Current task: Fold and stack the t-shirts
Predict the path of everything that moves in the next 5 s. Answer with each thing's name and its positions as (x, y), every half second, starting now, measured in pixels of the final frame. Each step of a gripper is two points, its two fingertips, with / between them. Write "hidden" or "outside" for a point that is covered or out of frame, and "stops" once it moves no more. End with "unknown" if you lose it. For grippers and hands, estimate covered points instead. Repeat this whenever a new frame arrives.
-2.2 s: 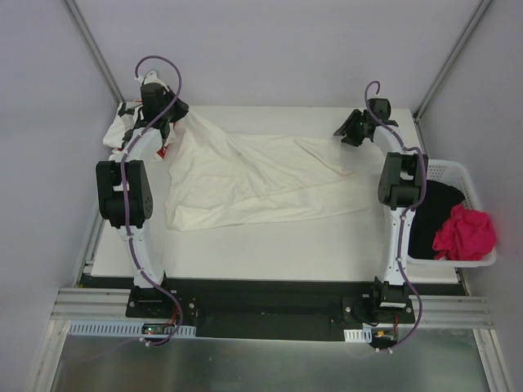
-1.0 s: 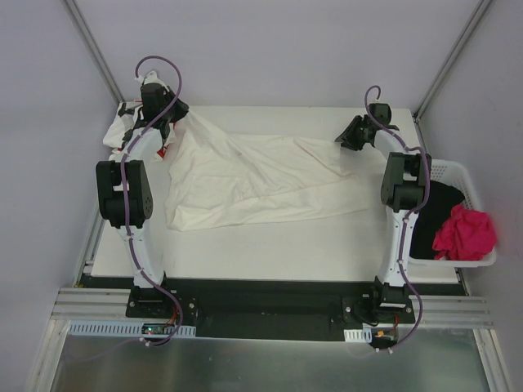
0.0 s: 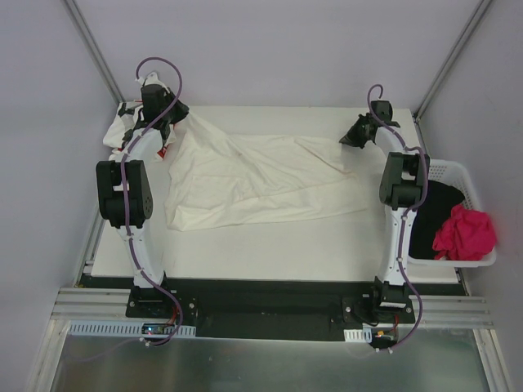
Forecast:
cream white t-shirt: (260, 176) (263, 172) (265, 172) (266, 172) (266, 171) (266, 175) (266, 178) (266, 180) (267, 182) stops
robot's left gripper: (186, 107)/(187, 107) (188, 113)/(189, 112) (188, 115)/(189, 115) (186, 111)/(187, 111) (184, 113)/(185, 113) (183, 123)/(184, 123) (180, 129)/(180, 129) (180, 138)/(181, 137) (180, 145)/(180, 145) (180, 150)/(180, 150) (181, 154)/(182, 153)
robot's right gripper: (342, 141)/(342, 141) (350, 123)/(350, 123) (358, 128)/(358, 128) (359, 131)/(359, 131) (361, 130)/(361, 130) (362, 135)/(362, 135) (364, 137)/(364, 137) (366, 143)/(366, 143) (366, 147)/(366, 147) (367, 150)/(367, 150) (367, 152)/(367, 152)

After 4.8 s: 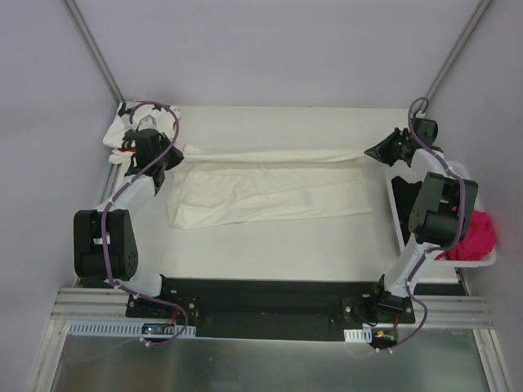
cream white t-shirt: (267, 185) (267, 187) (267, 188) (267, 188) (266, 189) (266, 189) (266, 189) (267, 191) (267, 191) (267, 191) (268, 195)
robot's left gripper: (180, 152)/(181, 152) (182, 161)/(182, 160) (184, 164)/(185, 164) (187, 168)/(188, 167) (182, 178)/(195, 171) (179, 155)/(194, 148) (181, 156)/(196, 149) (184, 155)/(198, 148) (186, 154)/(200, 147) (189, 155)/(203, 149) (190, 158)/(204, 152)
robot's right gripper: (367, 152)/(367, 152) (367, 155)/(367, 155) (366, 162)/(366, 162) (364, 166)/(365, 167) (363, 167)/(364, 169) (335, 160)/(337, 162) (331, 165)/(333, 167) (331, 186)/(333, 188) (334, 200)/(337, 202) (303, 173)/(306, 174) (293, 181)/(295, 183)

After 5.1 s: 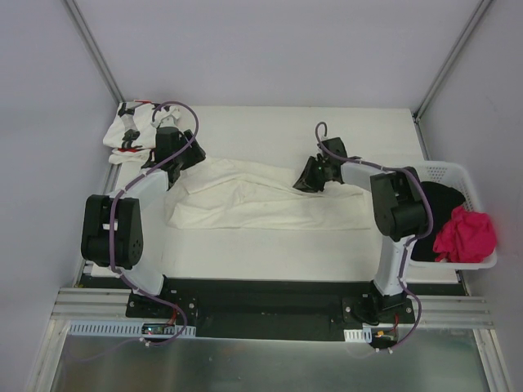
cream white t-shirt: (268, 197) (268, 204) (269, 204) (269, 205) (270, 205) (271, 207) stops
robot's left gripper: (191, 158)/(204, 152) (192, 160)/(206, 154) (194, 160)/(207, 154) (194, 160)/(207, 155) (195, 162)/(208, 157) (195, 162)/(208, 157) (207, 157)/(220, 153) (207, 163)/(221, 160) (191, 156)/(207, 152) (199, 155)/(203, 154) (198, 156)/(208, 154)
robot's right gripper: (294, 188)/(297, 190) (298, 192)/(301, 194) (278, 178)/(281, 180) (267, 185)/(270, 186) (265, 197)/(268, 198) (271, 207)/(274, 208) (269, 181)/(273, 182) (272, 175)/(276, 176) (280, 183)/(285, 184) (285, 173)/(289, 175) (290, 168)/(295, 170)

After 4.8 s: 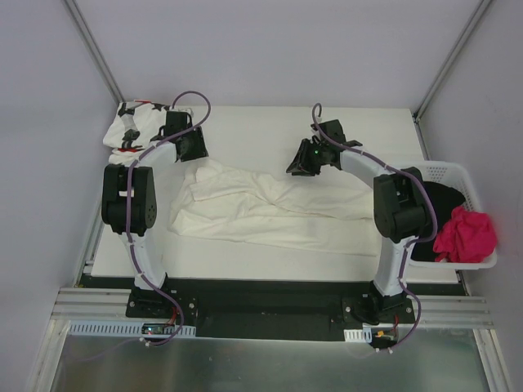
cream white t-shirt: (272, 210) (272, 210) (272, 210) (270, 208) (266, 204) (262, 200) stops
robot's left gripper: (198, 156)/(208, 154) (199, 161)/(210, 159) (206, 163)/(206, 163) (204, 148)/(205, 148) (199, 141)/(200, 141) (192, 152)/(205, 149) (182, 142)/(205, 137) (203, 137)/(225, 136) (220, 148)/(235, 151) (222, 148)/(237, 151) (233, 152)/(247, 156)
robot's right gripper: (288, 171)/(292, 173) (295, 164)/(299, 166) (299, 164)/(303, 166) (304, 161)/(308, 164) (306, 159)/(310, 162) (300, 162)/(304, 165) (268, 161)/(272, 163) (258, 165)/(262, 168) (291, 148)/(295, 151) (295, 151)/(299, 154) (300, 146)/(304, 149)

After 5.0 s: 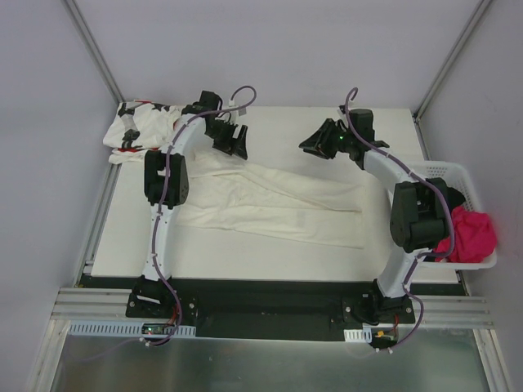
robot's left gripper: (233, 153)/(247, 157) (231, 153)/(246, 157) (220, 149)/(237, 152) (224, 151)/(240, 153) (229, 155)/(243, 157) (237, 159)/(244, 160) (238, 160)/(238, 160) (235, 159)/(235, 160) (230, 161)/(231, 161) (231, 178)/(232, 178) (234, 200)/(234, 200)

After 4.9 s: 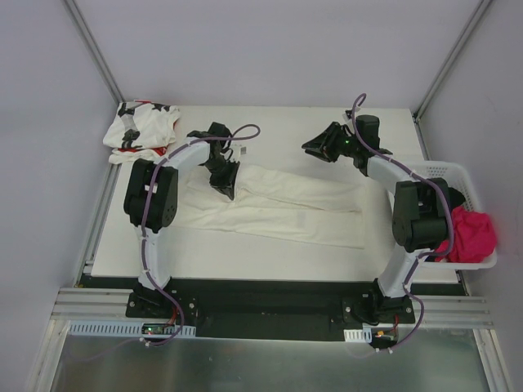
cream white t-shirt: (262, 203) (265, 207) (264, 207) (264, 207) (264, 206) (263, 206) (263, 206) (263, 206) (260, 203) (252, 195) (241, 183)
robot's left gripper: (234, 198)/(235, 198) (234, 207)/(237, 208) (215, 167)/(238, 170) (179, 167)/(200, 158) (182, 158)/(201, 148) (183, 157)/(196, 148) (189, 159)/(199, 150) (194, 162)/(195, 161) (192, 158)/(192, 157) (191, 144)/(191, 144) (175, 133)/(176, 132)
robot's right gripper: (303, 146)/(306, 150) (303, 146)/(305, 150) (297, 149)/(300, 153) (294, 152)/(297, 155) (301, 154)/(304, 157) (306, 155)/(309, 159) (310, 156)/(313, 160) (316, 156)/(318, 160) (319, 154)/(322, 159) stops

